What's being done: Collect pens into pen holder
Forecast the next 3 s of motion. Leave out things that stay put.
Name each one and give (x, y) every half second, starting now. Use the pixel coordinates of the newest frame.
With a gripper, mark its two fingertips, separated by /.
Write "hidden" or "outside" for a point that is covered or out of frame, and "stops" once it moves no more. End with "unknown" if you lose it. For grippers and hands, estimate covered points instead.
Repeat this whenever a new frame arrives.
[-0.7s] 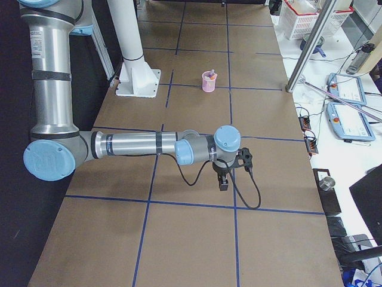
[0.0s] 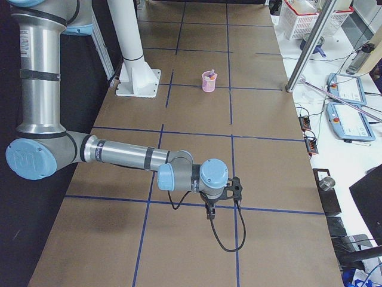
robot's left gripper: outside/(220, 2) outside/(218, 1) outside outside outside outside outside
robot's right gripper: (209, 191)/(210, 212) (208, 191)/(210, 213) (207, 183)/(209, 204) (203, 180)/(205, 200) stops

